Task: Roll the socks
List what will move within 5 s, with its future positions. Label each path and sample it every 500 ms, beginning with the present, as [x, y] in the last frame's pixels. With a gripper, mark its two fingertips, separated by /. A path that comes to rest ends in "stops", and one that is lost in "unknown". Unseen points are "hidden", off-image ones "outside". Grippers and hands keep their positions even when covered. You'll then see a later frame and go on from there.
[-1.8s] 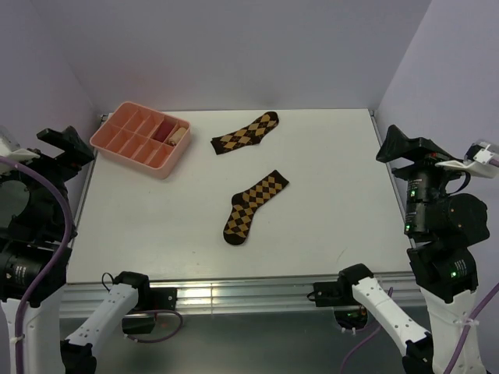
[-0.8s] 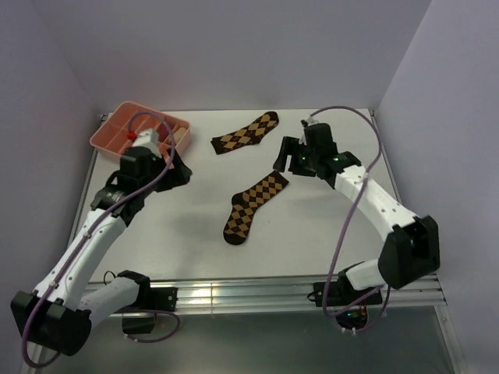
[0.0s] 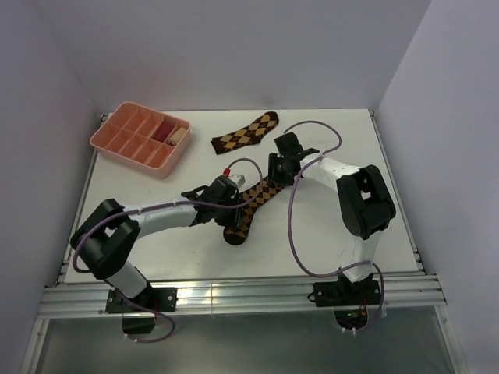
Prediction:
brown argyle sock: [251, 203] [243, 194] [238, 189] [237, 190] [228, 203] [220, 217] [221, 213] [251, 195] stops
robot's left gripper: [237, 223]/[242, 224] [236, 200]/[236, 200] [197, 175]/[215, 175] [172, 176]/[193, 170] [158, 180]/[182, 171] [143, 177]/[168, 168] [138, 182]/[163, 172] [144, 181]/[169, 171] [159, 180]/[183, 172] [157, 185]/[180, 178] [157, 187]/[180, 181]
robot's right gripper: [268, 184]/[278, 185] [277, 204]/[286, 205] [260, 200]/[269, 199] [250, 192]/[258, 190] [241, 222]/[249, 220] [206, 212]/[212, 207] [203, 205]/[209, 201] [247, 178]/[253, 178] [249, 186]/[257, 185] [239, 231]/[249, 222] [234, 234]/[242, 225]

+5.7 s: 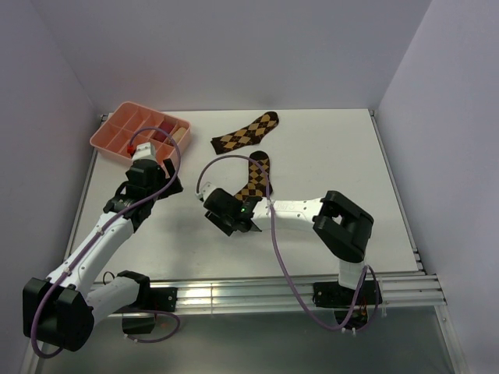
robot's left gripper: [155, 187]/[178, 180] [155, 187]/[178, 180] [154, 187]/[177, 180] [155, 187]/[177, 180] [158, 188]/[180, 181] [176, 200]/[193, 192] [194, 214]/[207, 207] [205, 217]/[214, 213] [216, 215]/[223, 211] [222, 210]/[226, 208] [227, 207]/[230, 205]
robot's right gripper: [226, 225]/[235, 215] [226, 228]/[235, 215] [226, 225]/[233, 214] [230, 218]/[230, 218] [223, 223]/[223, 223] [225, 218]/[225, 218] [226, 217]/[226, 217] [231, 219]/[231, 219] [231, 219]/[231, 219] [231, 217]/[234, 219] [235, 216]/[245, 216]

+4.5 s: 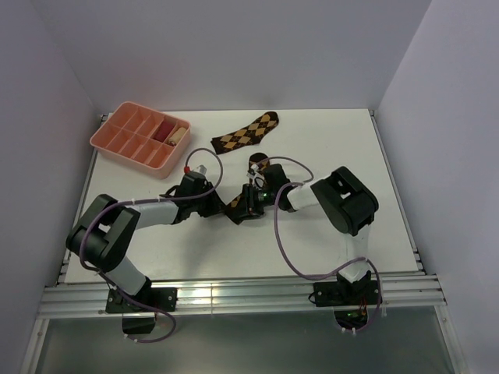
robot's left gripper: [223, 210]/[227, 208] [227, 206]/[230, 205] [228, 206]/[231, 204] [228, 206]/[231, 204] [228, 206]/[231, 205] [228, 206]/[231, 205] [226, 206]/[229, 205] [225, 206]/[228, 205] [224, 205]/[227, 204] [224, 205]/[226, 204] [210, 198]/[224, 192]
robot's right gripper: [231, 216]/[235, 218] [237, 215]/[248, 215] [233, 216]/[241, 209] [232, 214]/[237, 210] [234, 215]/[240, 210] [237, 214]/[243, 210] [243, 218]/[251, 214] [242, 216]/[250, 211] [234, 215]/[240, 209] [235, 215]/[241, 210] [237, 214]/[237, 214]

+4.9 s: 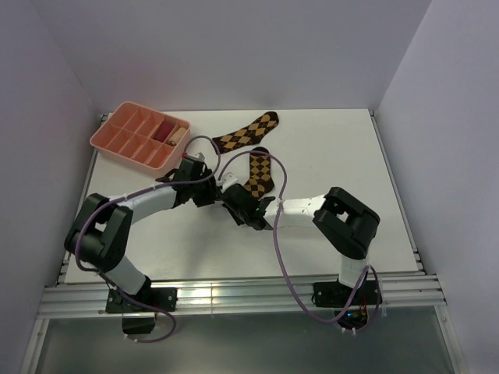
brown argyle sock: [252, 186] [250, 195] [251, 197] [251, 197] [250, 196] [253, 195] [254, 195] [257, 193] [259, 194] [259, 194] [262, 191]
robot's left gripper: [215, 201]/[224, 197] [206, 207]/[220, 200] [212, 216]/[225, 210] [222, 212]/[226, 210] [226, 211]/[226, 211] [229, 210]/[229, 210] [229, 210]/[229, 210] [218, 202]/[231, 196] [221, 213]/[233, 208] [231, 215]/[239, 212] [237, 212]/[243, 210]
robot's right gripper: [239, 213]/[239, 213] [231, 222]/[231, 222] [234, 223]/[234, 223] [235, 223]/[235, 223] [236, 219]/[240, 220] [232, 216]/[241, 211] [238, 221]/[238, 221] [243, 219]/[243, 219] [248, 221]/[248, 221] [249, 221]/[249, 221] [250, 216]/[256, 219]

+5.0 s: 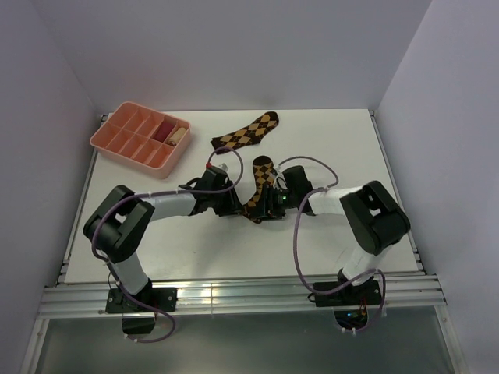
brown argyle sock: [262, 191] [264, 191] [264, 192] [260, 193] [241, 199] [238, 199] [238, 199] [238, 199] [241, 199] stops
robot's left gripper: [237, 212]/[243, 210] [238, 210]/[244, 208] [238, 210]/[244, 208] [234, 207]/[239, 205] [209, 204]/[221, 199] [204, 212]/[218, 205] [213, 217]/[223, 212] [222, 212]/[225, 211] [224, 211]/[227, 210] [225, 210]/[227, 210] [220, 210]/[230, 207]
robot's right gripper: [250, 216]/[257, 218] [252, 213]/[262, 207] [248, 219]/[257, 212] [247, 215]/[250, 214] [224, 225]/[225, 224] [228, 221]/[229, 222] [230, 222]/[231, 223] [232, 220]/[235, 221] [228, 216]/[239, 210] [229, 226]/[237, 218] [231, 221]/[231, 221]

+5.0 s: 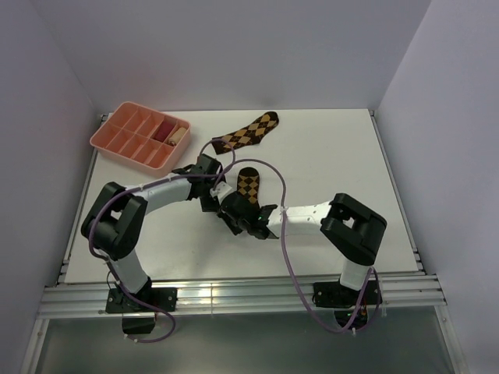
robot's left gripper: [219, 210]/[231, 206] [208, 206]/[222, 200] [216, 214]/[226, 209] [224, 212]/[229, 210] [227, 209]/[231, 208] [228, 209]/[232, 208] [221, 202]/[233, 198] [208, 200]/[220, 194] [214, 212]/[224, 207] [222, 212]/[226, 210] [227, 205]/[231, 204]
robot's right gripper: [230, 222]/[230, 222] [233, 222]/[233, 222] [234, 223]/[234, 223] [236, 219]/[241, 219] [231, 221]/[241, 213] [233, 224]/[242, 216] [234, 219]/[234, 219] [229, 222]/[230, 221] [230, 222]/[231, 222] [233, 220]/[237, 220] [233, 218]/[242, 211]

